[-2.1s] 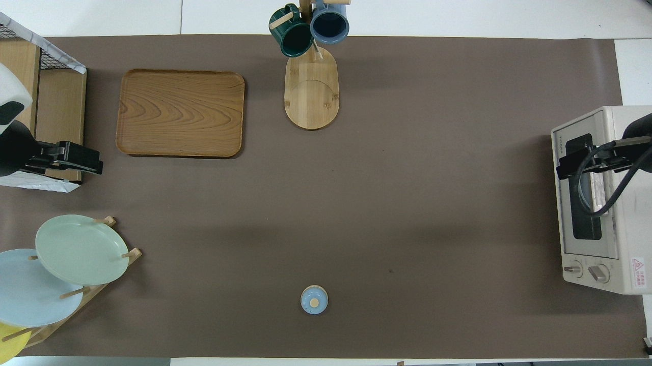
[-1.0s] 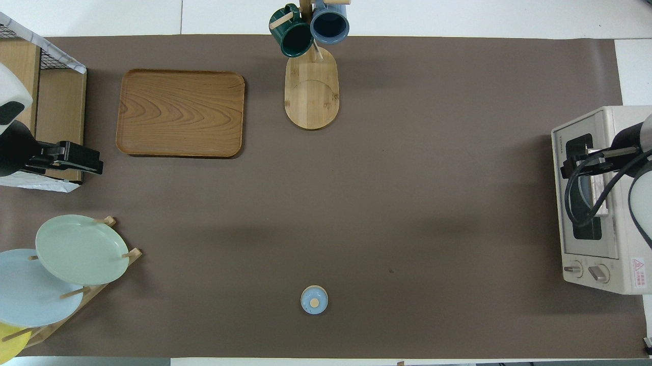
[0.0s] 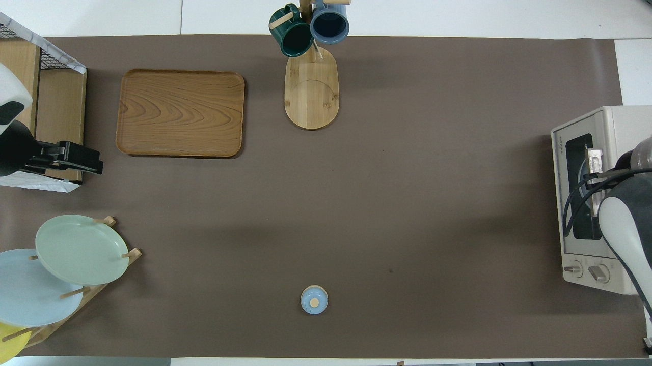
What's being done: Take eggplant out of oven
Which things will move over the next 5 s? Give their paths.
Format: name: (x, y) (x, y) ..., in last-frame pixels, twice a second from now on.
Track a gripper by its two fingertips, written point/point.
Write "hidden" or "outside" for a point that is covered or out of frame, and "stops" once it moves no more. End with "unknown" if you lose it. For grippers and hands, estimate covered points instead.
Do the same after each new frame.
toaster oven door: (585, 186) (582, 186) (567, 186) (546, 187) (530, 190) stops
light blue plate: (588, 183) hidden hidden hidden (588, 183) (588, 183) (588, 183) hidden (579, 182) (577, 186) (550, 184)
robot's right gripper: (600, 184)/(600, 184) (591, 182)/(590, 182) (555, 177)/(555, 177) (514, 179)/(513, 179) (489, 180)/(488, 180) (480, 182)/(480, 182) (466, 172)/(454, 173) (549, 177)/(524, 178) (548, 188)/(527, 189) (538, 193)/(536, 193) (505, 187)/(504, 187)

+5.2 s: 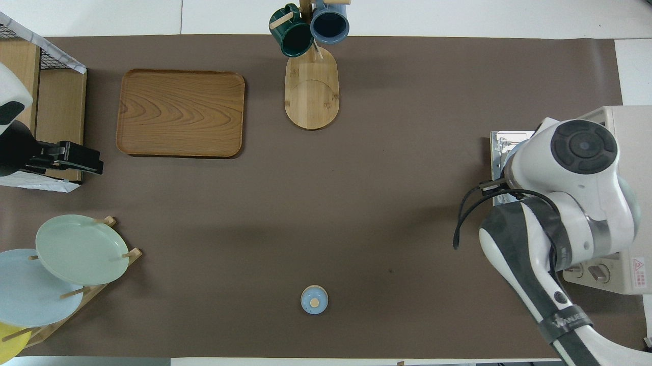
light blue plate: (540, 183) (409, 178) (341, 181) (320, 187) stops
dark purple eggplant: hidden hidden (358, 185) (337, 192) (335, 192) (319, 188) stops
robot's left gripper: (94, 165)/(39, 165) (93, 165)/(38, 165) (93, 164)/(38, 164) (93, 165)/(38, 165) (92, 165)/(37, 165) (115, 158)/(62, 157) (215, 158)/(169, 157) (296, 158)/(257, 156) (331, 167)/(295, 163) (336, 179)/(301, 174) (334, 183)/(303, 179)
robot's right gripper: (472, 184)/(471, 184) (358, 181)/(357, 181) (304, 187)/(303, 187) (282, 192)/(281, 192) (296, 179)/(274, 179) (382, 149)/(358, 150) (428, 157)/(428, 157) (461, 173)/(461, 173) (477, 180)/(476, 180) (488, 180)/(487, 180) (488, 180)/(488, 180)

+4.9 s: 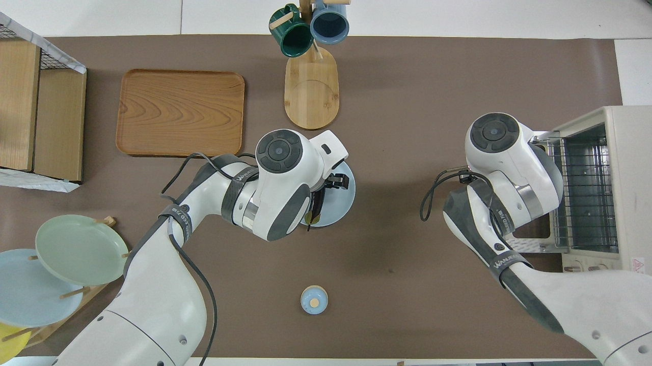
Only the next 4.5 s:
toaster oven door: (528, 191) (536, 189) (560, 187) (580, 186) stops
dark purple eggplant: (318, 190) (313, 188) (263, 161) (206, 132) (187, 114) stops
robot's left gripper: (335, 183)/(302, 179) (324, 183)/(311, 181) (270, 142)/(255, 143) (197, 113)/(183, 114) (193, 107)/(180, 109) (199, 107)/(173, 108) (191, 95)/(154, 97) (146, 98)/(101, 101) (109, 134)/(54, 137) (116, 171)/(63, 174)
robot's right gripper: (488, 180)/(488, 180) (508, 176)/(508, 176) (567, 172)/(567, 172) (587, 188)/(587, 189) (614, 187)/(614, 187) (611, 175)/(579, 182) (613, 171)/(563, 182) (607, 169)/(557, 180) (606, 168)/(557, 176) (602, 171)/(553, 180)

